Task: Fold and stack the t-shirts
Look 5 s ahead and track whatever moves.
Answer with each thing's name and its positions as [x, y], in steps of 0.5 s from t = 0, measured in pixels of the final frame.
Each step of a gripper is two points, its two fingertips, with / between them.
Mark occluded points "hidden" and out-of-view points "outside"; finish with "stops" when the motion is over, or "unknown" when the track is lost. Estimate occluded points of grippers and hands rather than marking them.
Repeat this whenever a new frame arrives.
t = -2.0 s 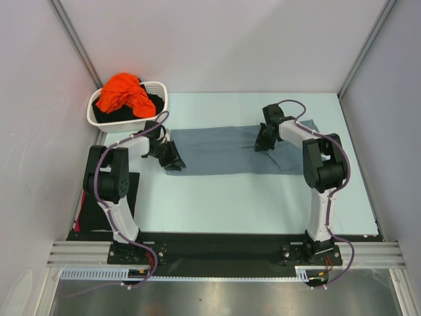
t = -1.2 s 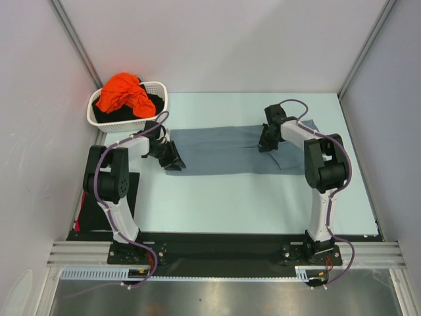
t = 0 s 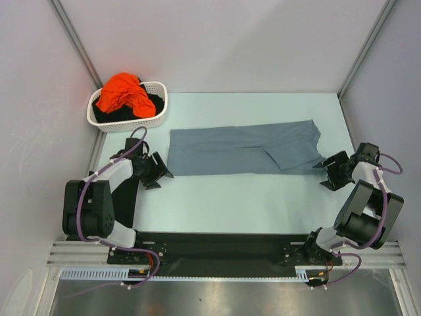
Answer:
grey-blue t-shirt: [247, 150] [247, 150] [247, 150] [247, 149] [242, 150] [241, 154] [245, 158] [249, 162] stops
robot's left gripper: [161, 185]/[172, 177] [165, 180]/[175, 172] [169, 172]/[173, 169] [172, 173]/[172, 173] [191, 199]/[191, 199] [215, 218]/[215, 218] [257, 224]/[257, 224] [262, 226]/[272, 224] [234, 205]/[246, 207] [198, 209]/[211, 208] [202, 217]/[209, 216]
robot's right gripper: [315, 167]/[321, 182] [317, 168]/[323, 182] [318, 167]/[323, 177] [319, 160]/[319, 160] [308, 132]/[308, 132] [283, 113]/[283, 113] [276, 106]/[276, 106] [276, 100]/[279, 105] [298, 107]/[306, 115] [270, 155]/[284, 164] [266, 211]/[276, 217]

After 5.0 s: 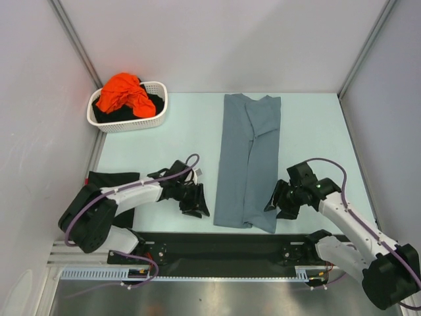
robot's left gripper: [202, 216]/[209, 215] [209, 215]/[217, 215] [212, 219]/[218, 219] [215, 220]/[217, 220] [213, 220]/[213, 220] [212, 221]/[212, 221] [206, 224]/[212, 224] [207, 225]/[216, 224] [209, 225]/[217, 225] [211, 224]/[213, 224] [210, 226]/[210, 226]
robot's right gripper: [265, 210]/[276, 216] [267, 218]/[278, 223] [267, 220]/[276, 223] [268, 224]/[277, 227] [274, 228]/[274, 228] [275, 228]/[275, 228] [275, 230]/[275, 230] [272, 229]/[277, 231] [271, 231]/[276, 234] [271, 232]/[275, 234] [272, 233]/[272, 233]

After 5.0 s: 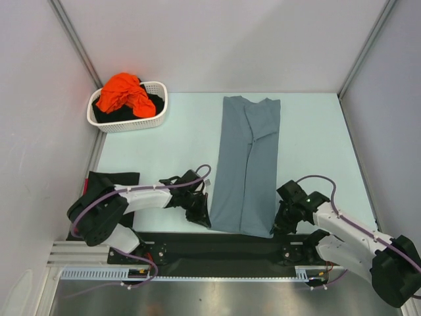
grey-blue t-shirt: [247, 167] [249, 157] [249, 147] [249, 141] stops
robot's left gripper: [210, 226]/[210, 226] [219, 204]/[219, 204] [226, 155]/[226, 155] [222, 147]/[222, 147] [224, 145]/[224, 145] [224, 143]/[224, 143] [223, 143]/[223, 143] [210, 135]/[218, 132] [232, 161]/[236, 160] [224, 176]/[227, 175] [221, 177]/[226, 176]
robot's right gripper: [272, 233]/[272, 233] [275, 214]/[275, 214] [279, 168]/[279, 168] [276, 154]/[276, 154] [276, 152]/[276, 152] [277, 150]/[277, 150] [278, 148]/[278, 148] [283, 131]/[292, 137] [262, 157]/[268, 161] [267, 173]/[269, 175] [275, 179]/[277, 181]

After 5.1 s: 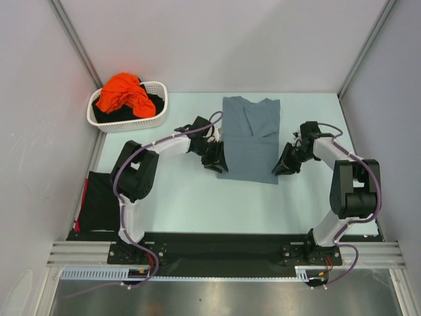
robot's left gripper: [223, 172]/[228, 171] [227, 175]/[231, 174] [222, 178]/[226, 177] [216, 176]/[222, 176] [226, 156]/[230, 153] [224, 147]/[227, 144] [206, 156]/[213, 152] [214, 182]/[220, 177] [213, 186]/[217, 179] [217, 179]/[221, 171] [217, 177]/[221, 171]
robot's right gripper: [272, 172]/[275, 174] [241, 173]/[242, 174] [261, 184]/[261, 185] [275, 181]/[276, 181] [268, 149]/[269, 151] [276, 142]/[276, 145] [284, 146]/[293, 158] [269, 179]/[278, 191] [271, 183]/[277, 195] [268, 178]/[274, 192] [272, 177]/[276, 188]

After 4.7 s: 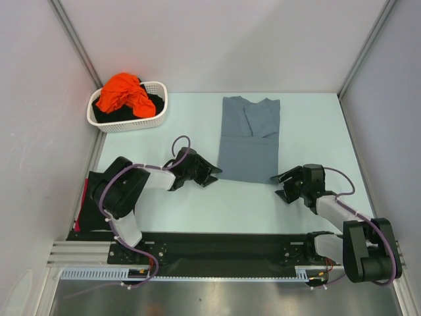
grey-blue t-shirt: [249, 141] [249, 141] [249, 141] [249, 141] [248, 155] [247, 155] [246, 154] [245, 152] [246, 149] [246, 147] [246, 145]
robot's left gripper: [217, 178]/[221, 171] [217, 177]/[220, 172] [218, 176]/[220, 173] [219, 175]/[219, 175] [215, 189]/[215, 189] [210, 202]/[210, 202] [221, 158]/[221, 158] [223, 137]/[223, 137] [226, 122]/[226, 122] stops
robot's right gripper: [272, 178]/[276, 191] [273, 176]/[276, 186] [273, 178]/[275, 184] [274, 182]/[274, 182] [274, 198]/[274, 198] [273, 217]/[273, 217] [273, 178]/[273, 178] [279, 145]/[279, 145] [280, 134]/[280, 134] [277, 131]/[277, 131] [278, 129]/[278, 129]

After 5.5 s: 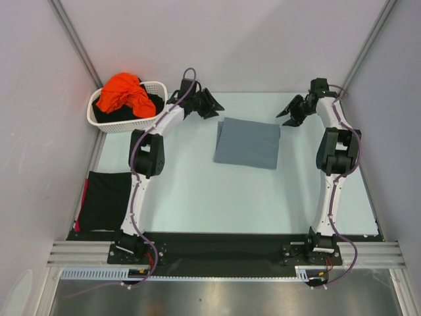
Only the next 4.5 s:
robot's left gripper: [218, 114]/[223, 109] [213, 114]/[222, 111] [230, 134]/[236, 131] [228, 133]/[232, 130] [221, 121]/[228, 118] [242, 148]/[247, 145] [226, 150]/[232, 147] [243, 155]/[248, 152] [226, 159]/[231, 156] [233, 128]/[238, 125]
robot's right gripper: [278, 117]/[283, 124] [287, 127]/[294, 136] [270, 124]/[272, 128] [269, 120]/[269, 123] [281, 111]/[283, 116] [258, 142]/[260, 144] [268, 153]/[269, 155] [252, 161]/[254, 163] [277, 161]/[278, 164] [273, 126]/[274, 131]

